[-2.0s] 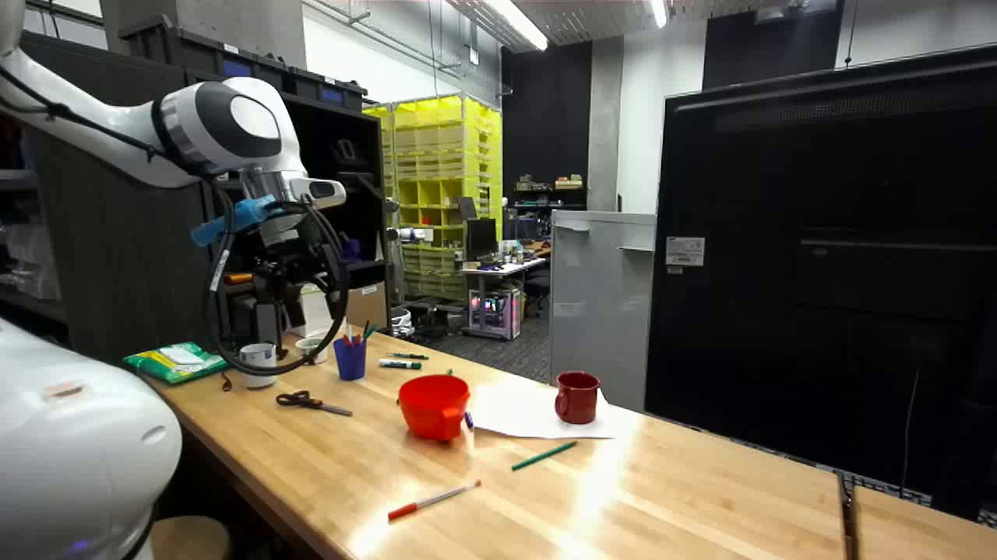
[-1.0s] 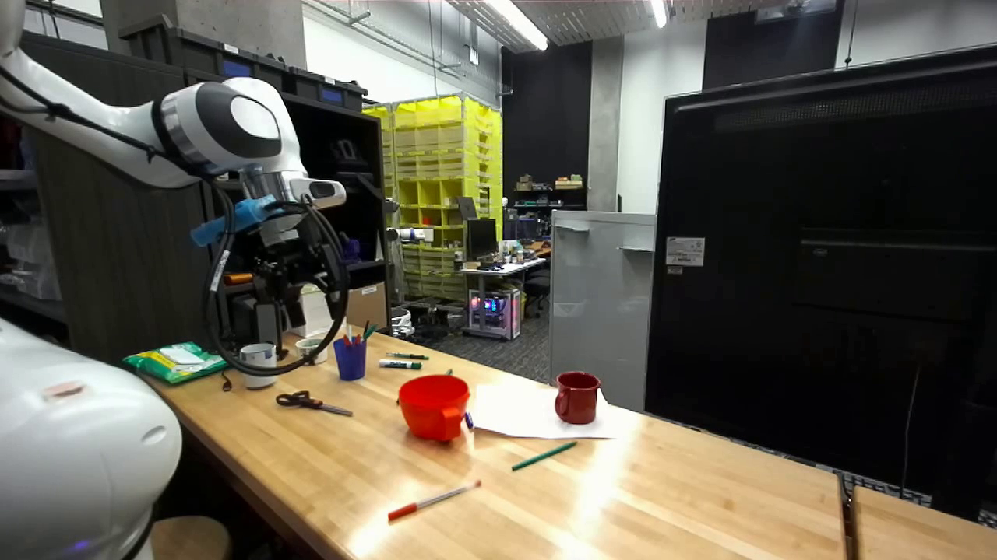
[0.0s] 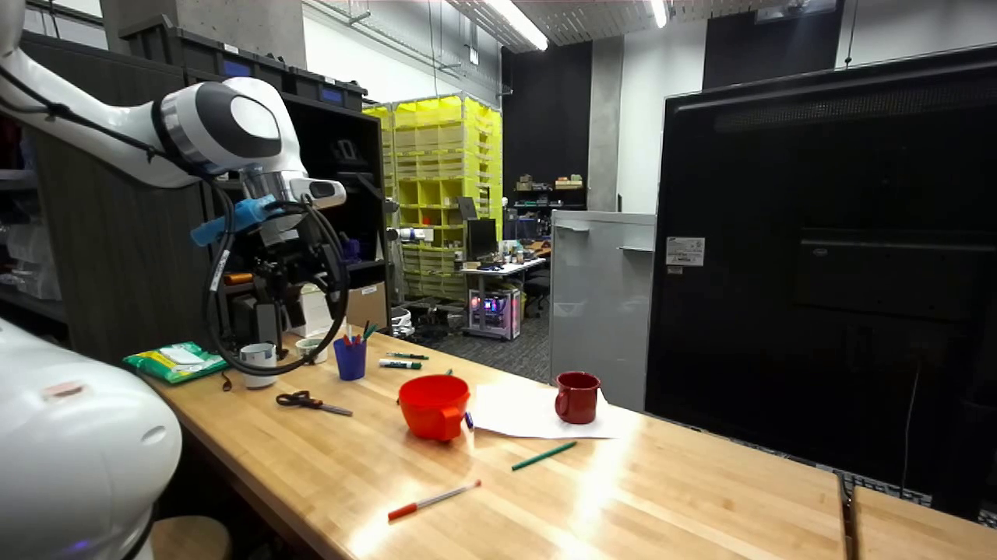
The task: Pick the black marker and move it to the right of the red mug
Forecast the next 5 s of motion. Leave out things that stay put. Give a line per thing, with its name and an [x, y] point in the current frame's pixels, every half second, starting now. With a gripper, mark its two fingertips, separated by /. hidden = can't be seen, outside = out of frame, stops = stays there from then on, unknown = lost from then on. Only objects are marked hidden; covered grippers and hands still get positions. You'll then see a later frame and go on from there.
gripper: [341, 321]/[304, 329] [341, 321]/[304, 329] [341, 321]/[304, 329] [341, 321]/[304, 329] [341, 321]/[304, 329] [341, 321]/[304, 329] [346, 324]/[308, 330] [385, 343]/[343, 346] [412, 340]/[371, 345] [415, 343]/[376, 345] [416, 351]/[378, 351]

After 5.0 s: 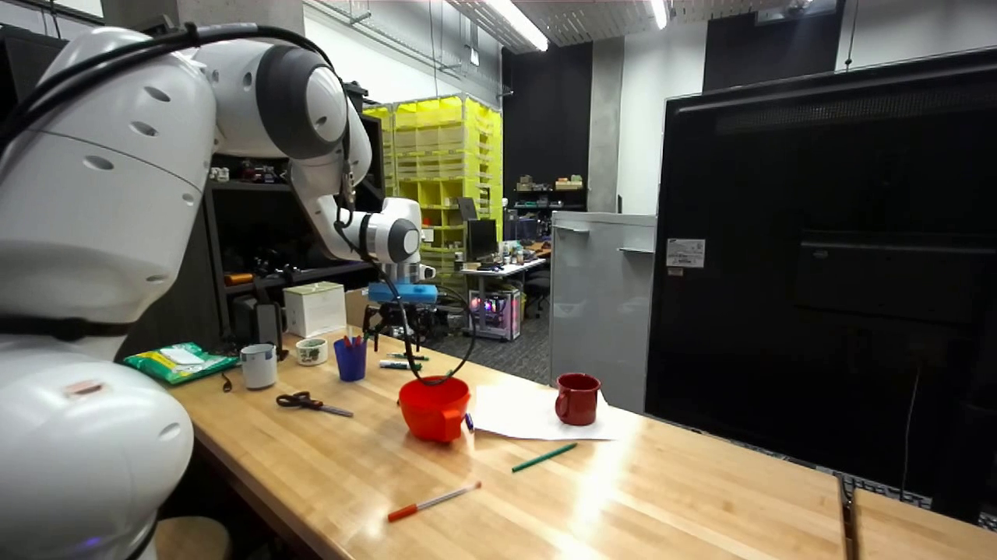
large red plastic cup: [433, 408] [433, 408] [439, 409] [444, 412] [449, 415] stops
gripper: [416, 351]/[378, 351] [418, 364]/[381, 364] [417, 374]/[379, 372] [416, 380]/[378, 378] [415, 386]/[377, 384] [416, 390]/[378, 388] [416, 390]/[378, 388] [416, 390]/[379, 388] [415, 389]/[378, 386] [415, 369]/[377, 371] [410, 348]/[373, 352]

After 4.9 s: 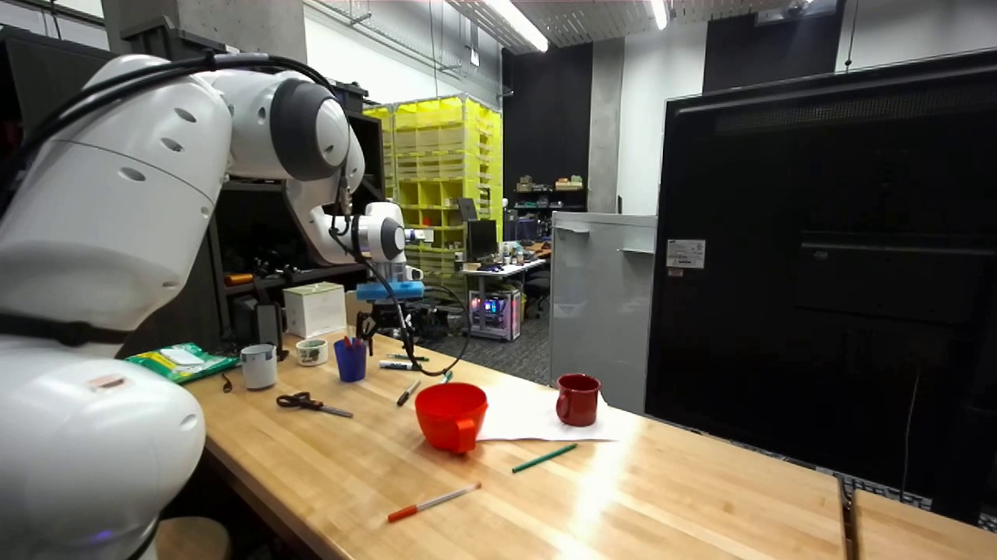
large red plastic cup: [450, 417] [452, 419] [454, 423] [458, 430] [462, 438] [465, 446] [467, 452] stops
gripper: [411, 351]/[374, 355] [408, 350]/[372, 352] [408, 359]/[372, 358] [408, 365]/[372, 363] [413, 374]/[377, 372] [423, 383]/[387, 381] [421, 390]/[385, 389] [420, 392]/[391, 391] [414, 391]/[406, 391] [410, 390]/[405, 390] [412, 369]/[407, 368]

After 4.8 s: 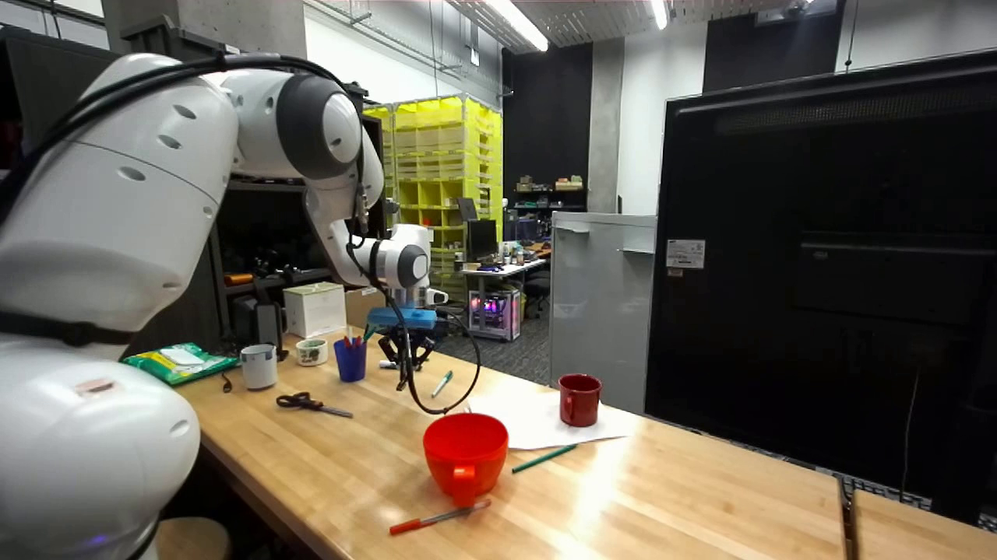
black marker: [405, 378] [406, 373] [406, 367] [407, 362] [407, 362] [409, 360] [427, 348] [471, 319] [508, 303] [530, 321] [544, 353]
gripper: [410, 379]/[404, 379] [413, 361]/[408, 361] [413, 366]/[408, 366] [413, 366]/[408, 366] [413, 366]/[408, 366] [413, 366]/[408, 366] [430, 351]/[424, 351] [477, 320]/[472, 319] [517, 304]/[512, 303] [540, 323]/[535, 321] [550, 358]/[546, 355]

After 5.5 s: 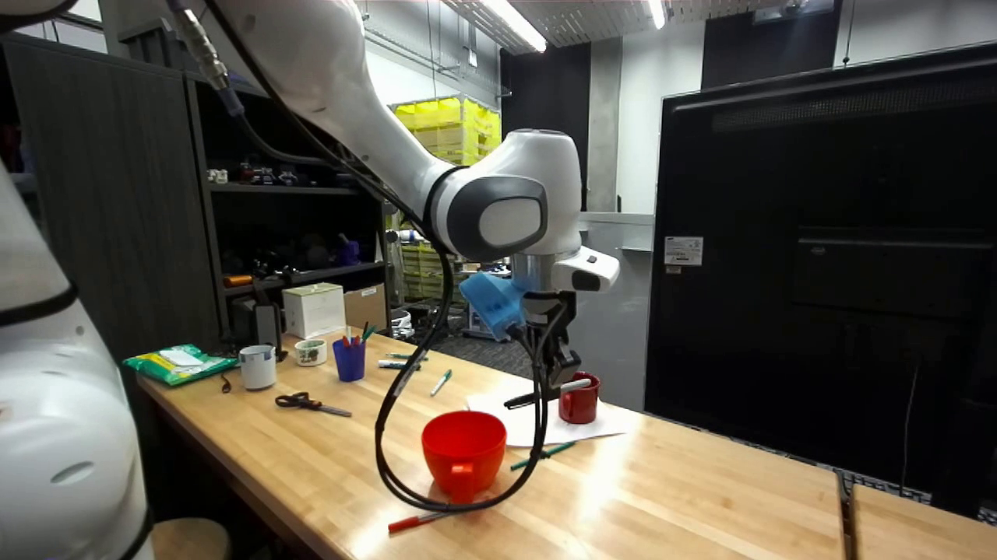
black marker: [548, 394] [548, 406] [548, 418] [552, 437] [562, 471] [572, 504] [578, 514] stops
gripper: [553, 399]/[549, 394] [553, 428]/[549, 422] [553, 428]/[549, 422] [552, 439]/[548, 433] [561, 470]/[557, 465] [575, 507]/[572, 501] [587, 521]/[580, 508] [601, 511]/[578, 480] [616, 477]/[582, 447] [591, 415]/[555, 395] [533, 355]/[495, 344]

